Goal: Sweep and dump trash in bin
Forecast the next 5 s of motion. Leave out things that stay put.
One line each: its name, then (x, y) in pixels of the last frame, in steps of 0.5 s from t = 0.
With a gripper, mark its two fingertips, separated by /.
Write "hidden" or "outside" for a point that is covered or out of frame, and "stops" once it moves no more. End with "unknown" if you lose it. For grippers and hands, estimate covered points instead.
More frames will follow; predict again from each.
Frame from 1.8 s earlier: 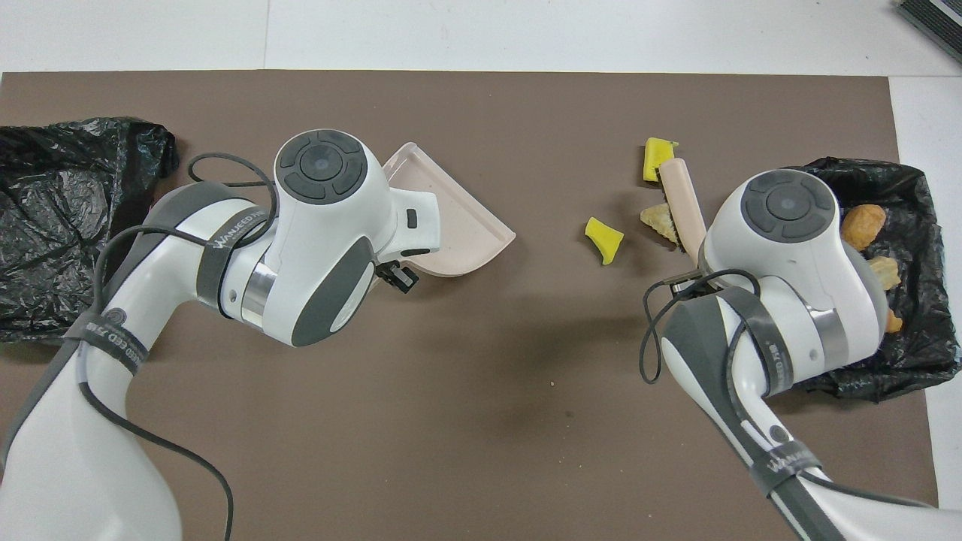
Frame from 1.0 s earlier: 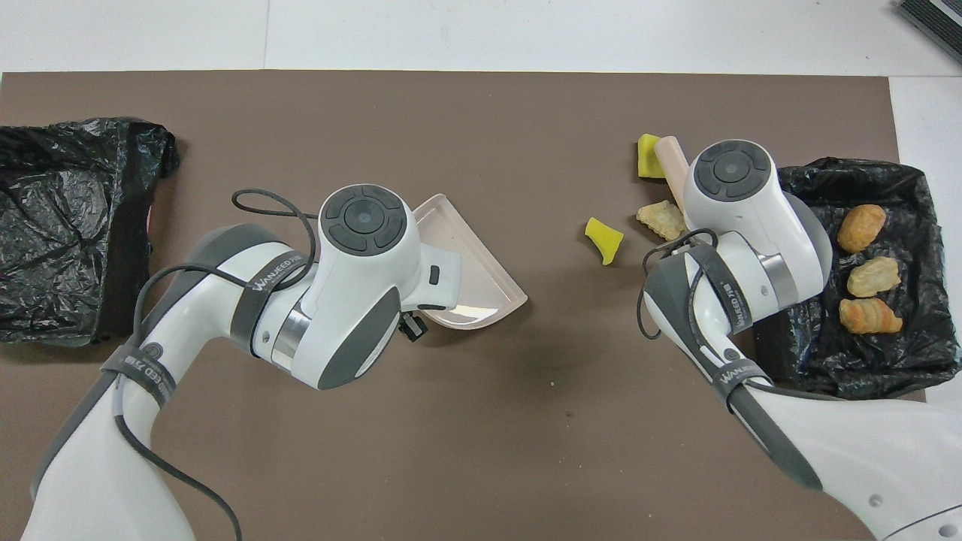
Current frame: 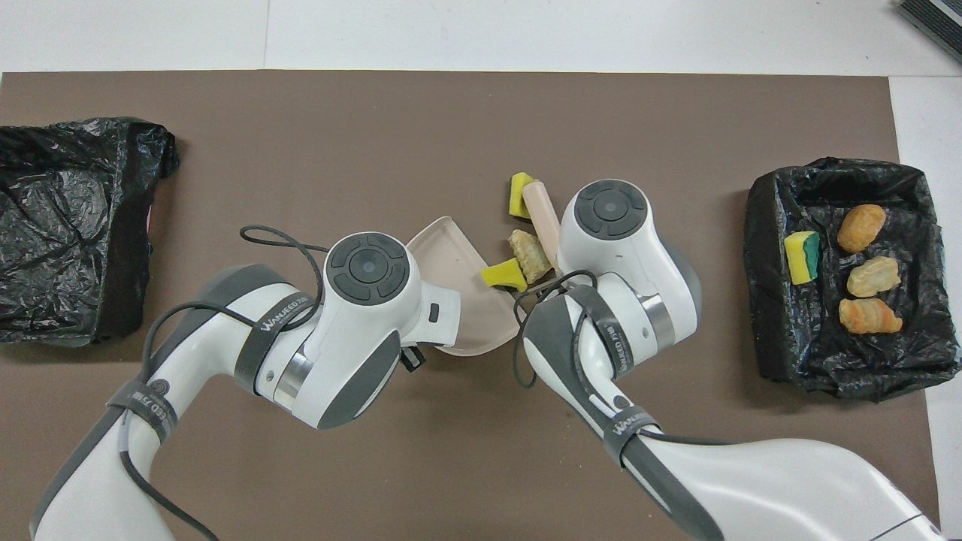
beige dustpan: (446, 292) (445, 293) (446, 294) (427, 283) (363, 258) (263, 241) (149, 222) (57, 219) (17, 210) (1, 200) hidden
beige hand brush: (571, 270) (509, 309) (541, 319) (559, 333) (520, 368) (459, 414) (438, 433) stops
larger yellow sponge piece: (522, 194) (444, 233) (436, 254) (428, 242) (372, 212) (283, 189) (173, 167) (69, 164) (21, 151) (2, 145) hidden
smaller yellow sponge piece: (504, 275) (430, 295) (419, 300) (404, 287) (338, 261) (241, 241) (130, 225) (27, 224) (7, 203) hidden hidden
striped bread piece: (529, 255) (463, 297) (456, 303) (440, 294) (380, 273) (288, 259) (182, 243) (83, 242) (28, 230) (3, 207) (43, 236)
robot's left gripper: (397, 343)/(386, 328) (396, 341)/(385, 326) (385, 332)/(376, 315) (365, 317)/(361, 298) (288, 282)/(285, 260) (171, 260)/(169, 235) (38, 251)/(36, 224) outside outside outside outside
robot's right gripper: (585, 295)/(571, 300) (527, 338)/(513, 345) (565, 358)/(551, 366) (596, 376)/(580, 382) (543, 408)/(525, 411) (469, 450)/(452, 451) (450, 466)/(432, 467) (470, 449)/(409, 451) (553, 397)/(481, 402) (652, 319)/(581, 329) (794, 262)/(716, 279)

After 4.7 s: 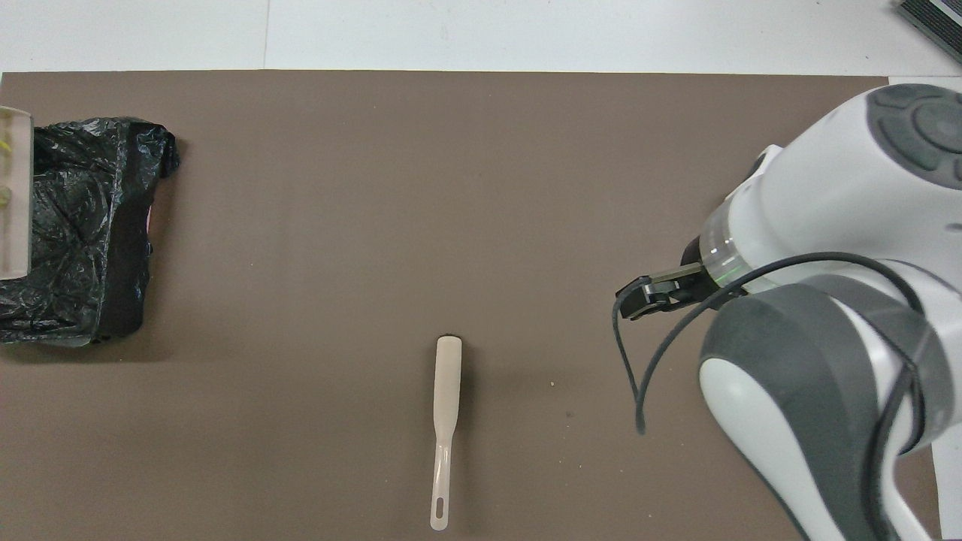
beige dustpan: (0, 195) hidden hidden hidden (27, 177) (102, 178) (205, 163) (289, 151) (363, 160) (400, 171) (418, 180)
striped bread piece: (0, 197) (71, 260) (63, 265) (59, 266) (59, 266) (59, 266) hidden (59, 266) stops
robot's left gripper: outside outside outside outside outside (5, 216)/outside (136, 220)/(119, 202) (262, 210)/(243, 201) (361, 225)/(341, 222) (414, 223)/(394, 222) (432, 228)/(413, 228)
robot's right gripper: (707, 294)/(635, 309) (837, 253)/(759, 272) (894, 267)/(815, 275) stops

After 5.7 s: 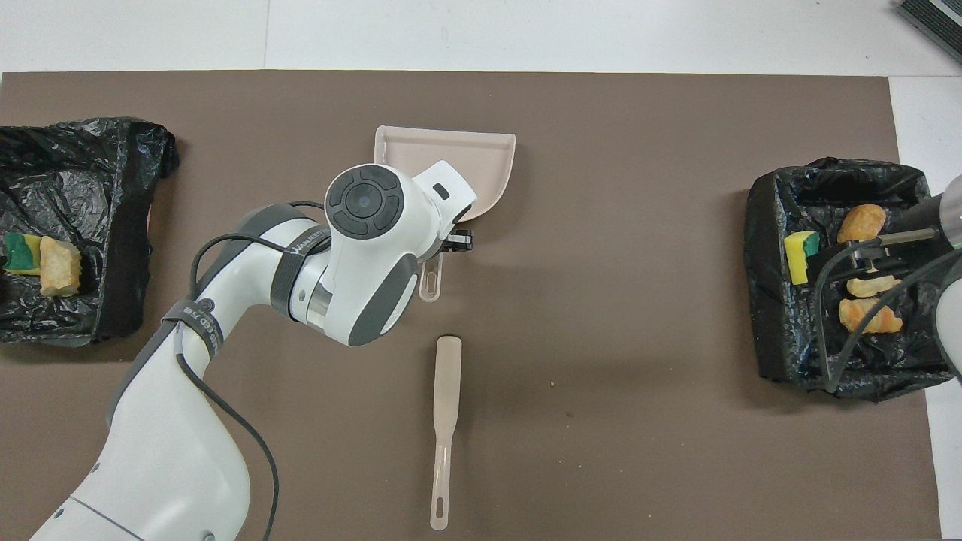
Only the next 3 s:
robot's left gripper: (444, 242)/(426, 241) (448, 242)/(420, 240) (436, 223)/(379, 222) (364, 204)/(301, 199) (220, 191)/(140, 181) (114, 239)/(18, 227) (88, 258)/outside

